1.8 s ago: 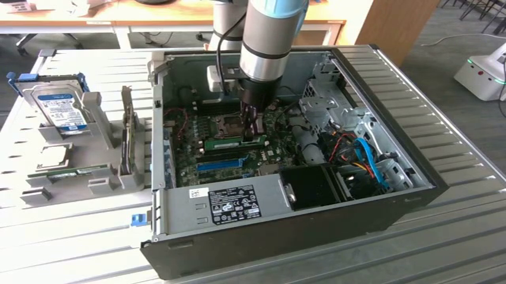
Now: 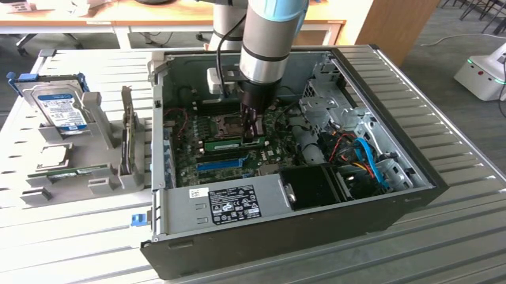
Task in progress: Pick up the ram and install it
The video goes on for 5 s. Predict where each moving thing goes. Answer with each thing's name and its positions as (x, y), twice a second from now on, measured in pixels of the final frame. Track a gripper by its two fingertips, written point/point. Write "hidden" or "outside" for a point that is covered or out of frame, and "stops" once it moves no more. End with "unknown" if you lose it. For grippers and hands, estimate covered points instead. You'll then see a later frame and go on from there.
black robot gripper: (248, 143)/(247, 140) (248, 143)/(247, 140) (248, 144)/(247, 139) (248, 145)/(247, 139) (248, 144)/(247, 138) (249, 143)/(247, 136) (250, 137)/(248, 131) (251, 131)/(249, 126) (251, 127)/(249, 121) (252, 123)/(250, 117) (252, 120)/(250, 114)

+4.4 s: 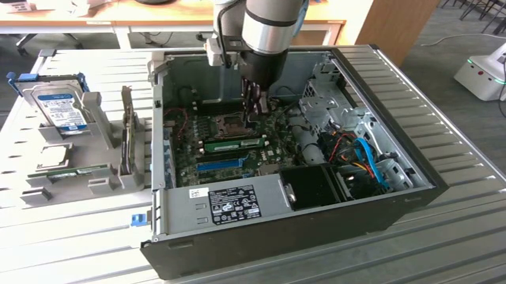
black robot gripper: (251, 124)/(250, 118) (252, 121)/(250, 114) (252, 117)/(251, 111) (252, 114)/(251, 108) (253, 111)/(251, 105) (253, 108)/(252, 102) (254, 106)/(252, 100) (254, 103)/(252, 97) (254, 101)/(252, 95) stops

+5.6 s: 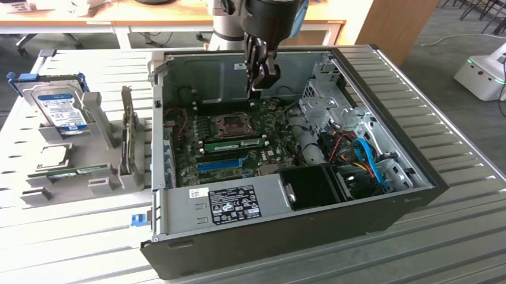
black robot gripper: (255, 99)/(252, 93) (254, 98)/(253, 93) (254, 97)/(253, 94) (254, 97)/(253, 94) (254, 97)/(253, 95) (254, 97)/(254, 95) (256, 97)/(255, 95) (260, 96)/(259, 94) (263, 96)/(262, 94) (266, 96)/(265, 93) (269, 96)/(268, 93)

